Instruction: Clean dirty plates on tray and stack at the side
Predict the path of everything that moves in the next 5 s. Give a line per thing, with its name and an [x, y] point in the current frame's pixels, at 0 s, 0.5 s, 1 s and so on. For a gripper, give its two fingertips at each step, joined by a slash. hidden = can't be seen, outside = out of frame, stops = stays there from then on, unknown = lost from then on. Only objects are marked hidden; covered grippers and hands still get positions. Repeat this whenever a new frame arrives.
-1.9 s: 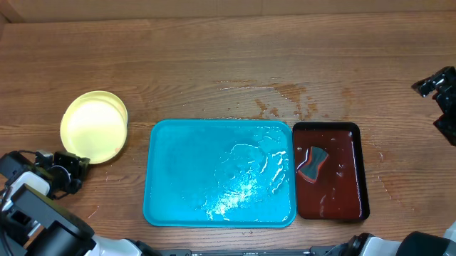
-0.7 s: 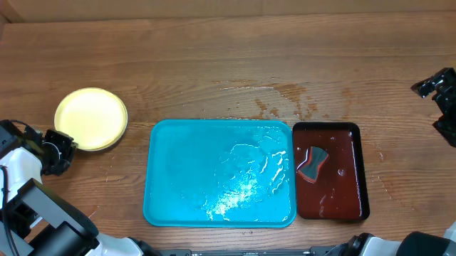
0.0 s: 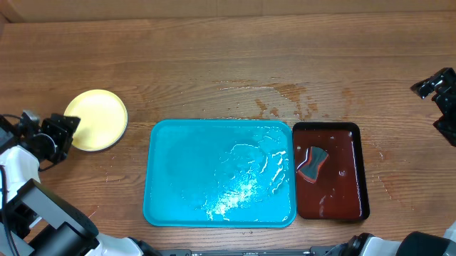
robot's left gripper: [71, 137]/[79, 116] [62, 95]/[91, 80] [40, 87]/[94, 86] [18, 150]/[107, 154] [127, 202]/[183, 246] outside outside outside outside outside outside/[55, 243]
robot's right gripper: [412, 89]/[436, 122] [413, 74]/[445, 97] [402, 68]/outside [388, 127]/outside [355, 165]/[409, 124] [359, 225]/[410, 167] [358, 228]/[407, 171] stops

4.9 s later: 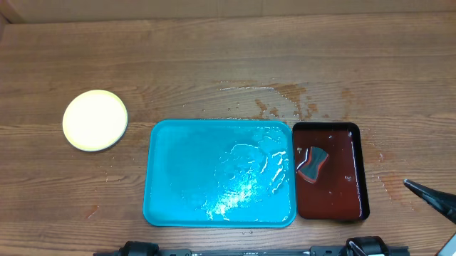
robot's left gripper: outside [43, 88]/[113, 101] [67, 134]/[125, 145] [84, 146]/[136, 155] [86, 154]/[139, 162] [94, 150]/[144, 157] [120, 139]/[161, 142] [136, 149]/[172, 150] stops

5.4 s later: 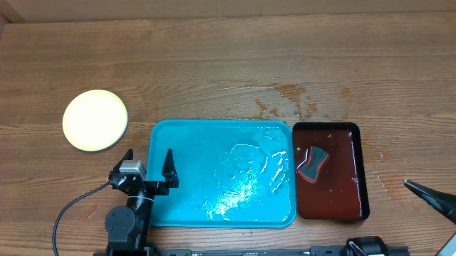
robot's right gripper: [358, 228]/[407, 171] [405, 154]/outside [406, 107]/outside [381, 146]/[438, 130] [371, 161]/[425, 144] [370, 159]/[420, 147] [371, 140]/[417, 138] [356, 136]/[393, 139] [331, 147]/[368, 141] stops

